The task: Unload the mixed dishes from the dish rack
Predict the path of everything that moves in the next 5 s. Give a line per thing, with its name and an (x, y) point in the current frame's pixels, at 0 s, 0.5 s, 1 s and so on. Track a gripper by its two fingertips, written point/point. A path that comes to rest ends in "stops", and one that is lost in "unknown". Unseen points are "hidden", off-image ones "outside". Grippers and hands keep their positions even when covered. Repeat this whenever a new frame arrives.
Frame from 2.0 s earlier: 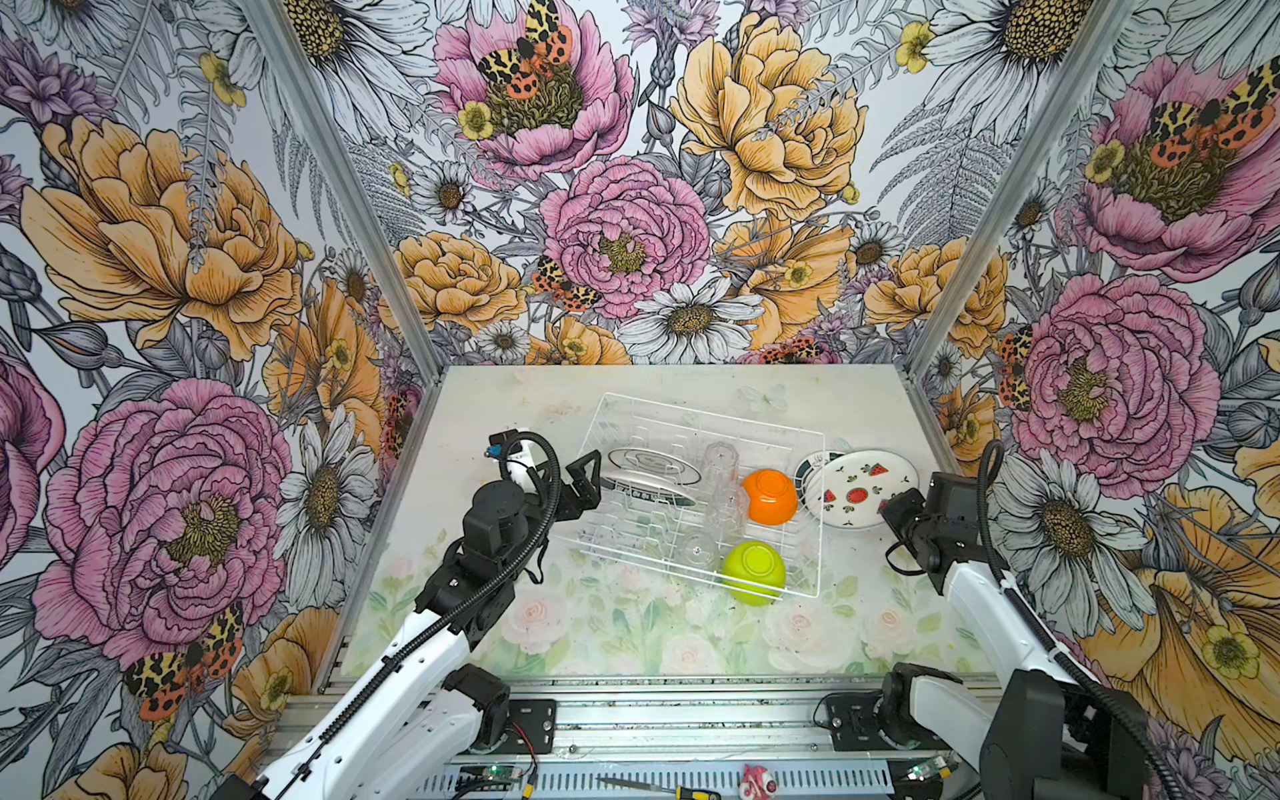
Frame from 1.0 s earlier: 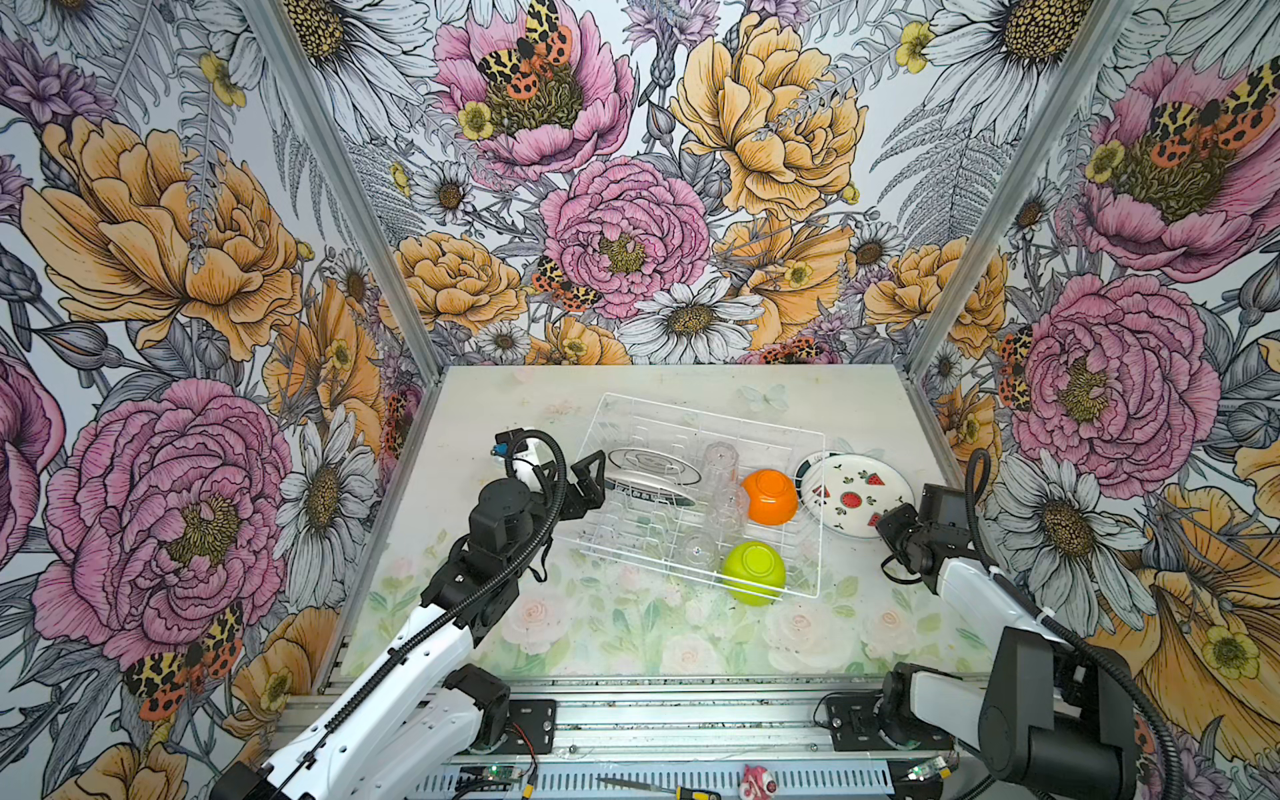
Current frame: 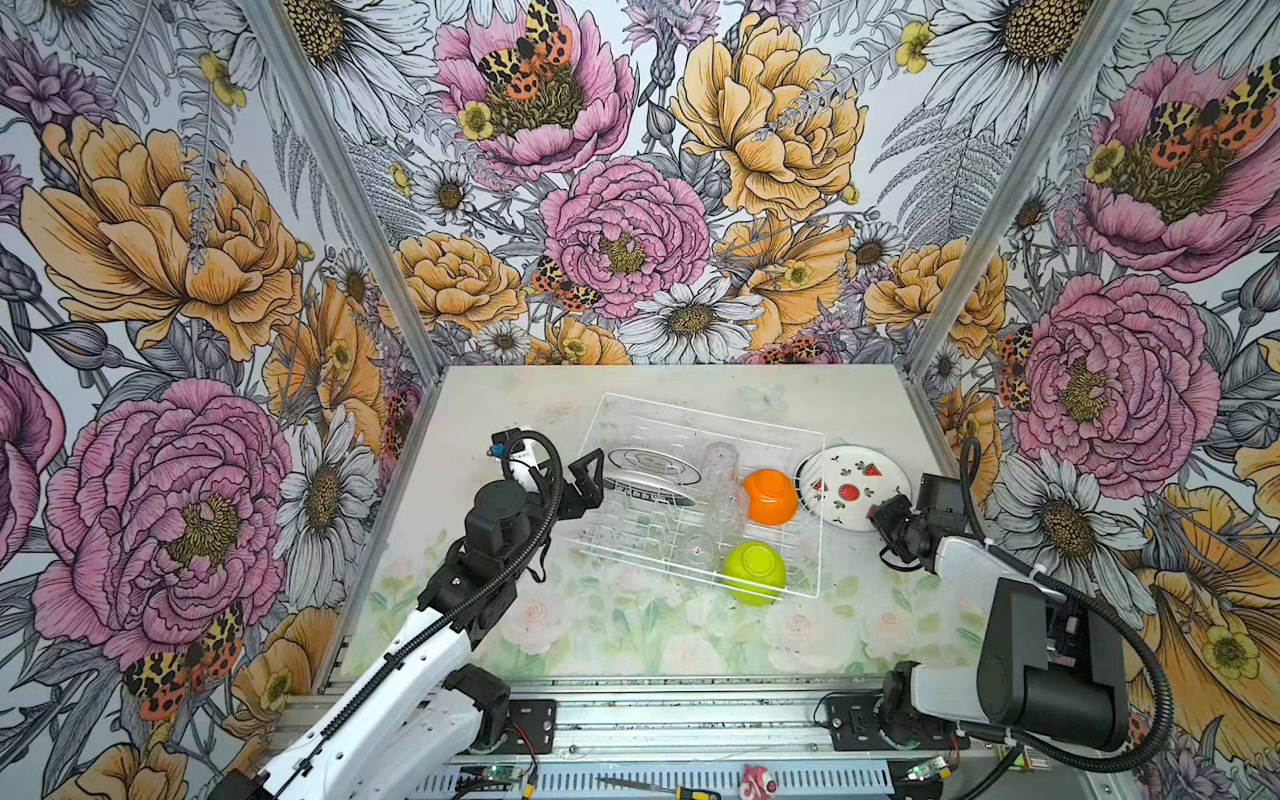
white plate with watermelon pattern: (854, 488) (853, 484) (848, 473) (841, 458) (845, 461) (851, 467) stops
white plate with central emblem: (654, 466) (654, 466) (654, 466) (654, 466) (653, 466) (651, 466) (650, 466) (647, 466) (639, 464) (629, 463) (622, 462)
white wire dish rack: (698, 496) (698, 496) (698, 496) (698, 496) (698, 496) (698, 496) (698, 496) (696, 495) (689, 491) (680, 487) (674, 484)
orange bowl: (768, 496) (768, 496) (768, 496) (768, 496) (768, 496) (768, 496) (768, 496) (765, 494) (756, 488) (747, 483) (742, 480)
clear plastic cup: (720, 466) (720, 466) (720, 466) (720, 466) (720, 466) (720, 466) (720, 466) (717, 465) (706, 461) (696, 458) (690, 456)
robot's left gripper: (555, 461)/(601, 453) (550, 473)/(599, 465) (549, 500)/(599, 492) stops
robot's right gripper: (872, 511)/(882, 526) (865, 484)/(889, 519) (842, 478)/(870, 509) (824, 465)/(853, 490) (826, 466)/(856, 490) (828, 476)/(859, 501) (827, 477)/(856, 501) (802, 465)/(833, 483) (785, 471)/(814, 482) (761, 453)/(788, 460) (691, 436)/(719, 425)

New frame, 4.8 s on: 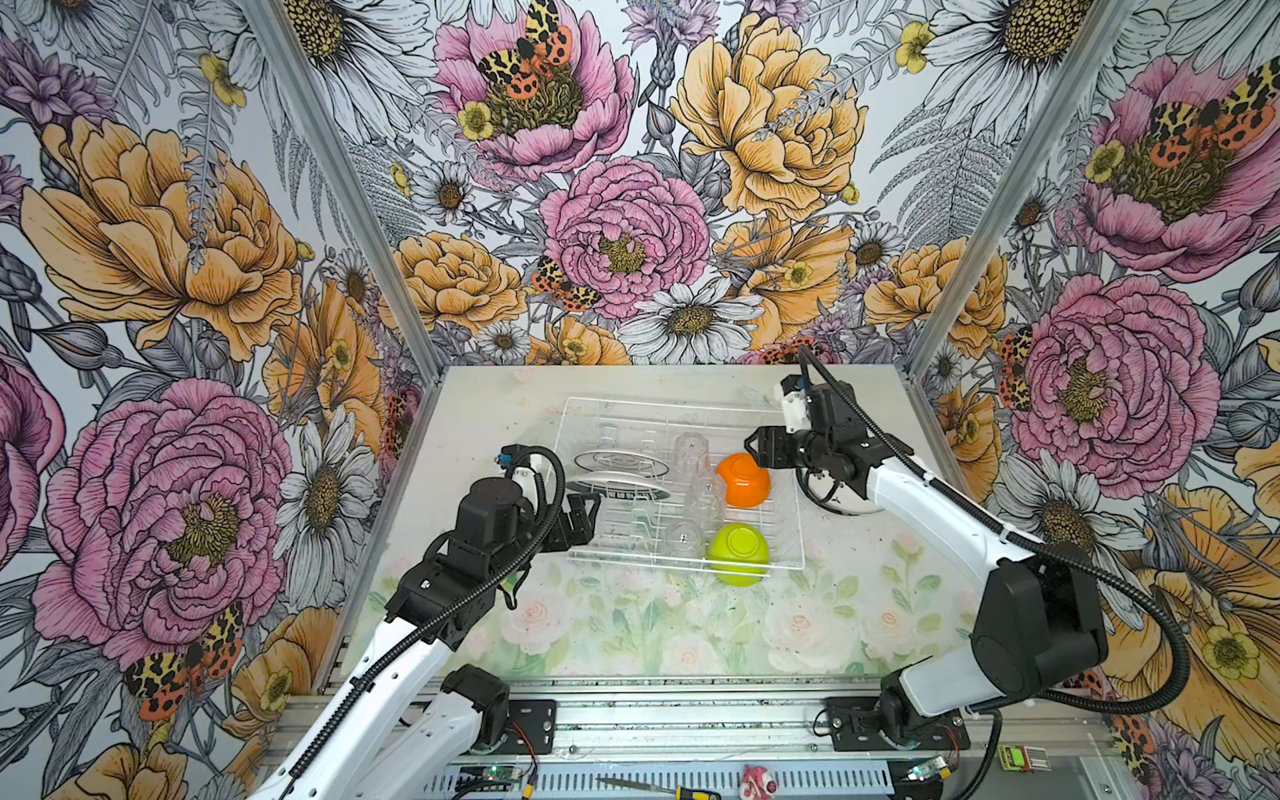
plate with green and red rim: (618, 488) (618, 488) (618, 488) (618, 488) (618, 488) (611, 483) (610, 479) (641, 435) (753, 399) (819, 426) (871, 452)
lime green bowl: (738, 554) (738, 554) (738, 554) (738, 554) (738, 554) (726, 568) (718, 576) stops
clear plastic cup: (680, 540) (680, 540) (680, 540) (680, 540) (680, 540) (664, 551) (656, 556) stops
robot's left gripper: (548, 504)/(597, 498) (544, 509)/(594, 504) (540, 510)/(591, 502) (527, 505)/(579, 495) (527, 509)/(579, 503) stops
robot's right gripper: (745, 444)/(776, 443) (662, 449)/(686, 436) (652, 481)/(670, 463) (637, 496)/(653, 476) (626, 493)/(643, 476) (640, 470)/(644, 466) (640, 475)/(643, 472) (682, 432)/(684, 430) (814, 426)/(817, 426) (899, 468)/(901, 470) (888, 492)/(889, 494)

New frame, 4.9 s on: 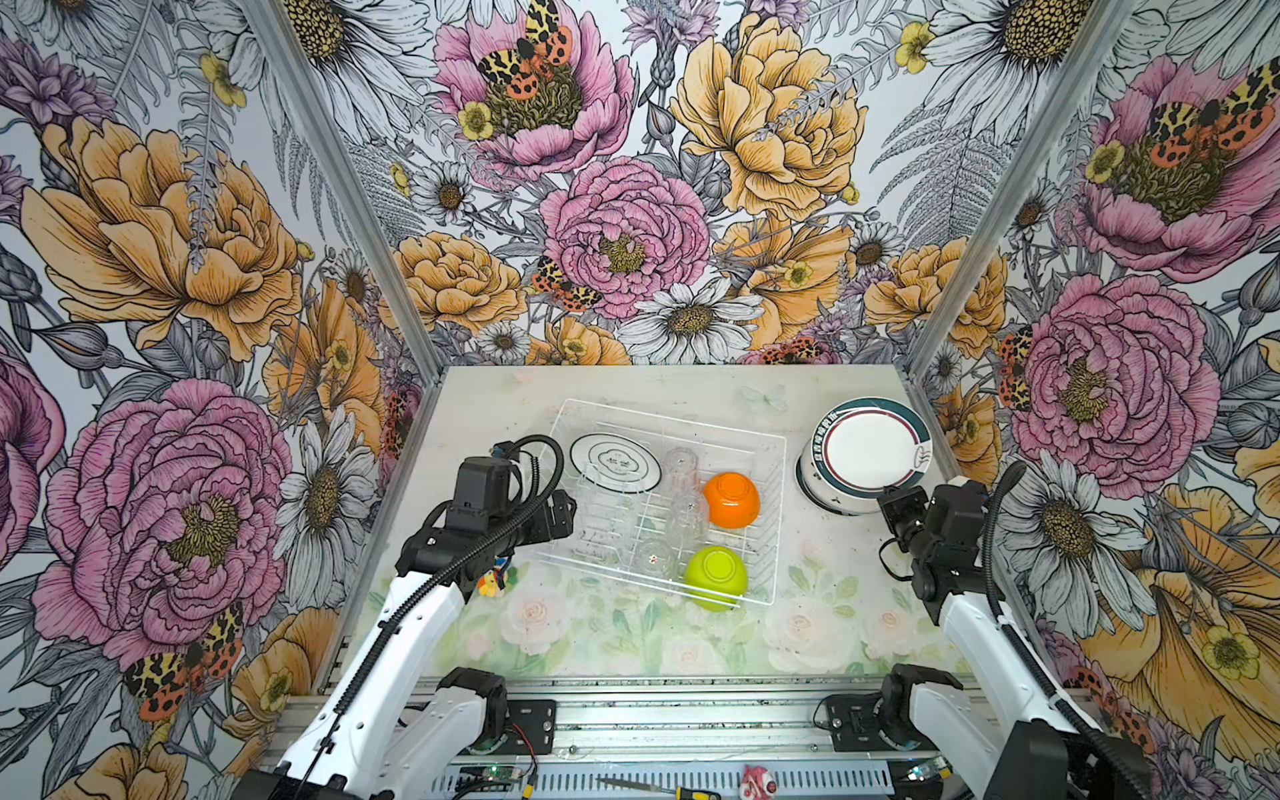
plate with green and red rim: (872, 448) (864, 469) (859, 473) (854, 468) stops
robot's left gripper: (523, 514)/(574, 505) (523, 514)/(574, 505) (523, 514)/(574, 505) (524, 514)/(575, 505) (525, 514)/(575, 505) (524, 513)/(575, 505) (523, 512)/(573, 503) (521, 504)/(572, 492) (520, 472)/(571, 456) (569, 468)/(621, 463) (522, 491)/(574, 481)
robot's right gripper: (889, 488)/(890, 490) (881, 506)/(882, 509) (880, 508)/(881, 510) (874, 499)/(875, 502) (869, 498)/(869, 501) (868, 485)/(875, 507) (809, 442)/(826, 457) (718, 441)/(741, 438) (699, 427)/(723, 419) (681, 443)/(704, 429) (619, 478)/(645, 462)

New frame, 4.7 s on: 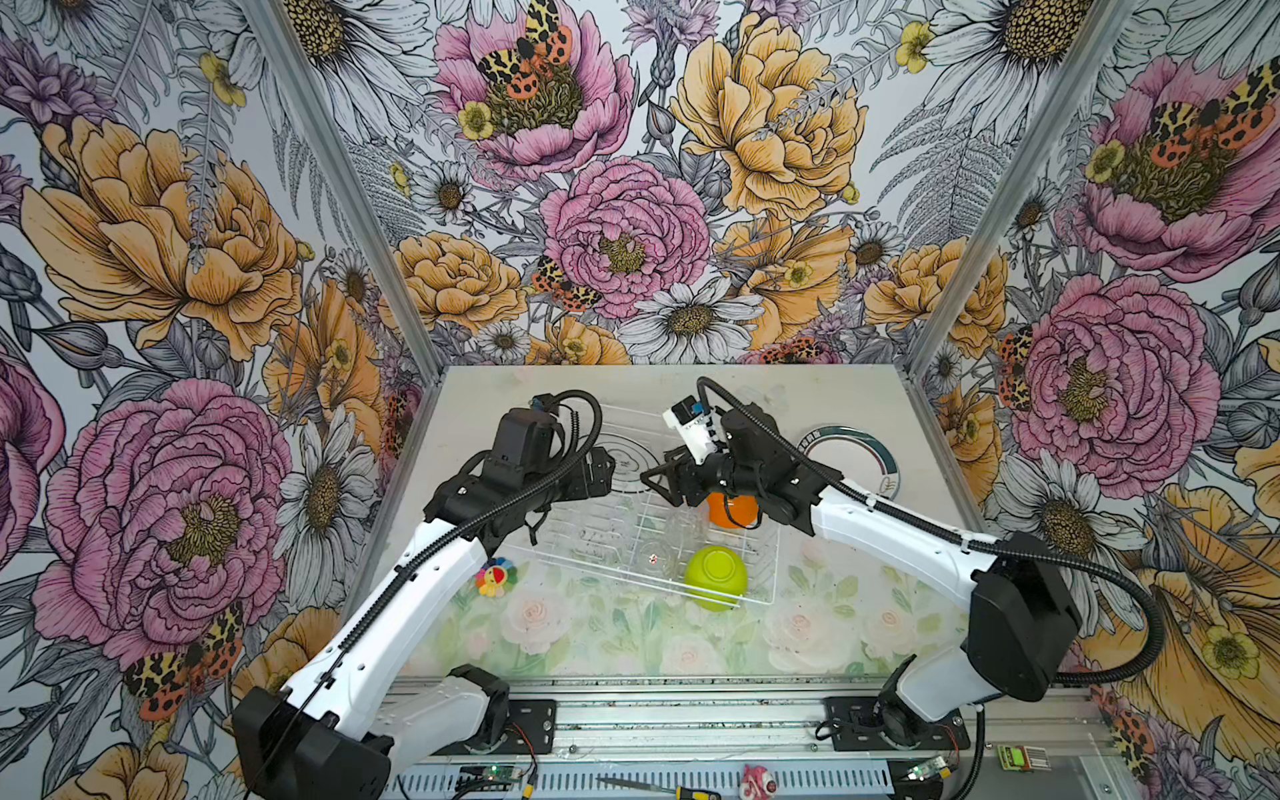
white plate with central emblem: (616, 462) (616, 462) (611, 461) (608, 460) (608, 460) (606, 458) (606, 430) (681, 398) (776, 402) (806, 423) (836, 444)
robot's left gripper: (560, 469)/(612, 463) (515, 506)/(567, 499) (515, 525)/(567, 517) (513, 525)/(564, 515) (504, 519)/(554, 506) stops
robot's right gripper: (643, 475)/(667, 458) (621, 466)/(649, 450) (619, 458)/(644, 444) (620, 460)/(639, 447) (632, 456)/(639, 451) (634, 453)/(639, 449) (636, 427)/(640, 424) (706, 398)/(708, 397) (847, 432)/(850, 433) (890, 466)/(891, 468) (866, 468)/(867, 471)

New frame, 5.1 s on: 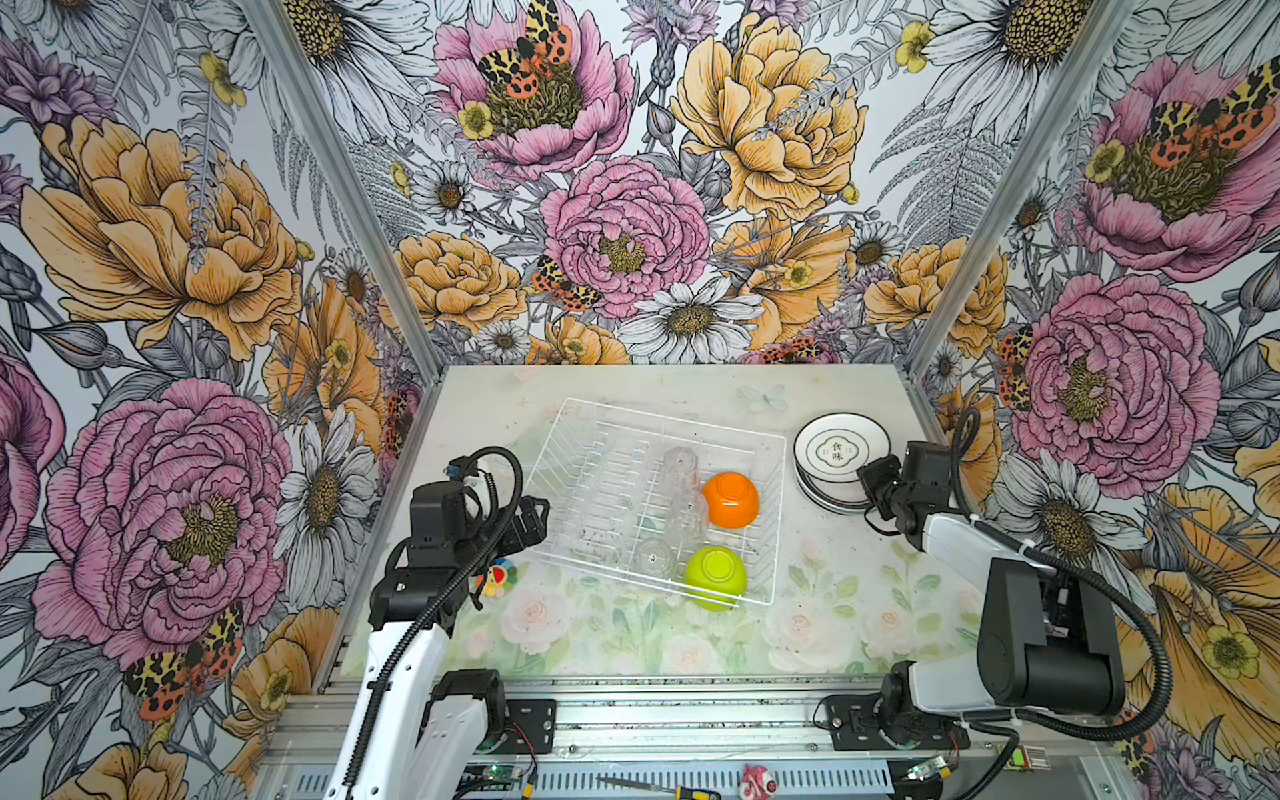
robot's left gripper: (499, 520)/(547, 505) (500, 520)/(548, 505) (500, 519)/(548, 505) (502, 519)/(551, 506) (502, 518)/(551, 506) (507, 518)/(556, 507) (526, 524)/(575, 516) (588, 520)/(640, 525) (623, 503)/(676, 514) (661, 491)/(712, 506) (663, 490)/(711, 508)
robot's right gripper: (864, 470)/(866, 472) (863, 467)/(866, 474) (864, 460)/(873, 484) (865, 456)/(880, 492) (866, 454)/(886, 497) (831, 460)/(857, 493) (791, 468)/(815, 486) (781, 489)/(804, 500) (782, 497)/(804, 505) (793, 500)/(813, 505) (798, 502)/(816, 508)

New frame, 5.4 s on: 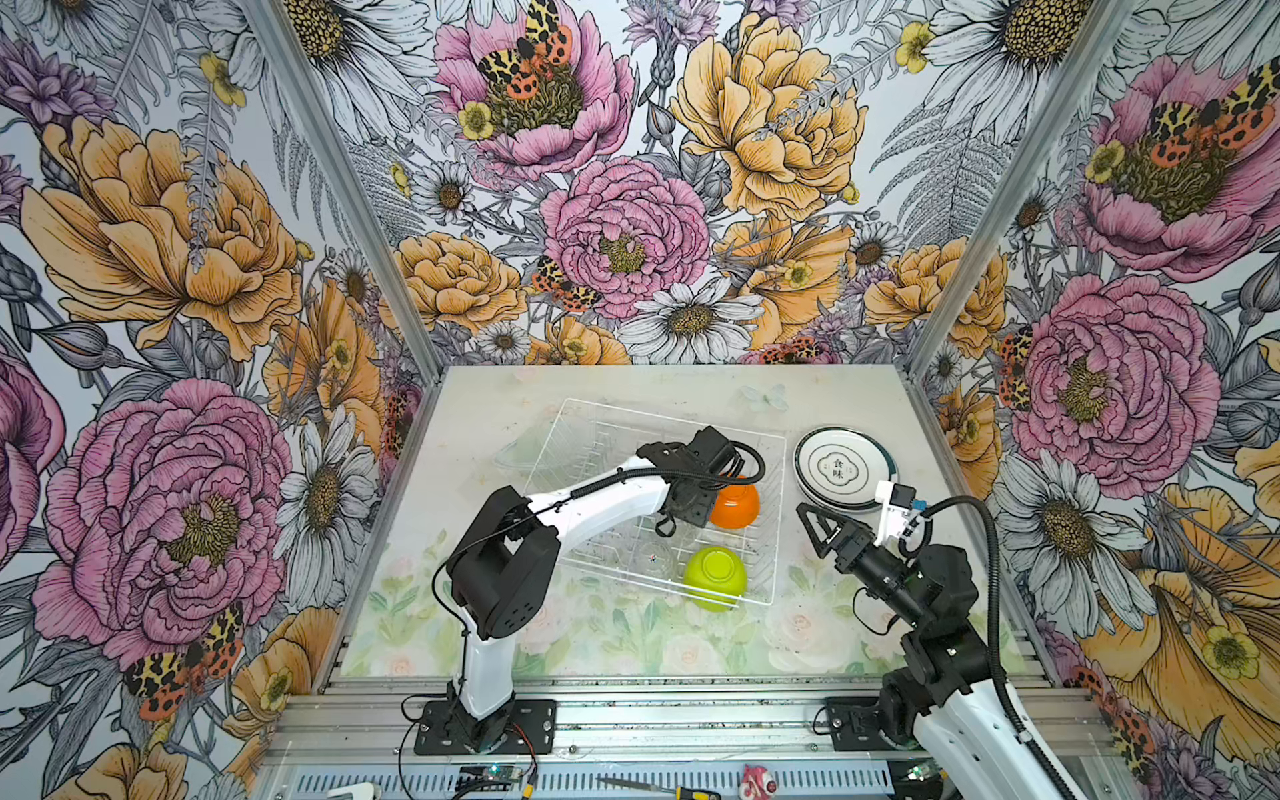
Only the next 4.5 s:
clear plastic cup: (686, 514) (682, 502) (692, 472) (708, 452) (726, 432) (728, 418) (730, 416) (734, 418) (796, 412) (784, 402)
robot's left gripper: (667, 495)/(699, 509) (654, 477)/(689, 488) (658, 454)/(692, 457) (679, 437)/(712, 432) (696, 425)/(725, 410) (702, 415)/(727, 395) (697, 424)/(728, 396) (656, 415)/(685, 382) (598, 453)/(637, 435) (570, 497)/(620, 489)
robot's right gripper: (798, 506)/(816, 514) (795, 510)/(814, 517) (763, 505)/(786, 505) (734, 483)/(755, 476) (720, 451)/(737, 445) (705, 429)/(713, 426) (712, 418)/(714, 418) (726, 423)/(728, 423) (785, 418)/(788, 418) (784, 388)/(788, 389)

